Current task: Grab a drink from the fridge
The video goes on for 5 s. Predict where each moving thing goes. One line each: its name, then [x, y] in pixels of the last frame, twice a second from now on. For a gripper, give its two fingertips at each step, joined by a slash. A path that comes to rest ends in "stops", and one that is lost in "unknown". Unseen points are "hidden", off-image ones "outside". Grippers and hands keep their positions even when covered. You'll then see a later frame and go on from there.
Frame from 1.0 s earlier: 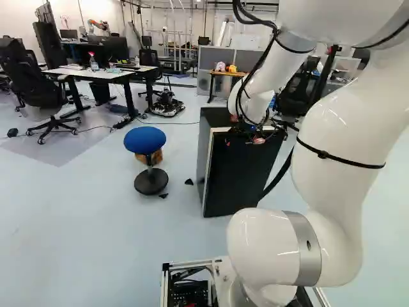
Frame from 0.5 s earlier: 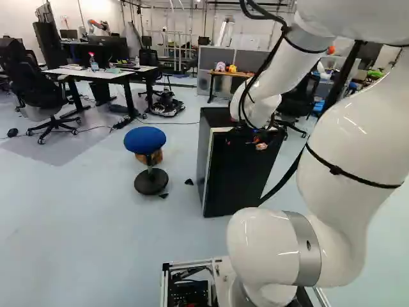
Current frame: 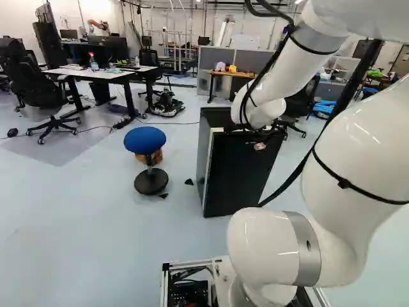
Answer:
robot's right gripper: [227, 131]/[252, 130] [227, 118]/[251, 117] [226, 112]/[251, 112] [226, 107]/[249, 108] [226, 106]/[249, 107] [227, 109]/[249, 111] [227, 112]/[248, 114] [227, 111]/[247, 112] [232, 111]/[240, 111] [233, 106]/[241, 107] [234, 104]/[242, 105]

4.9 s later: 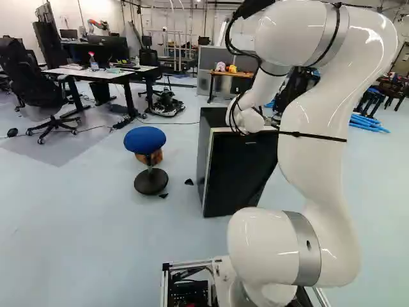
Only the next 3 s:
robot's right gripper: [234, 104]/[242, 105] [233, 104]/[241, 105] [230, 106]/[239, 107] [226, 111]/[235, 111] [221, 120]/[231, 120] [219, 129]/[229, 129] [217, 136]/[228, 136]

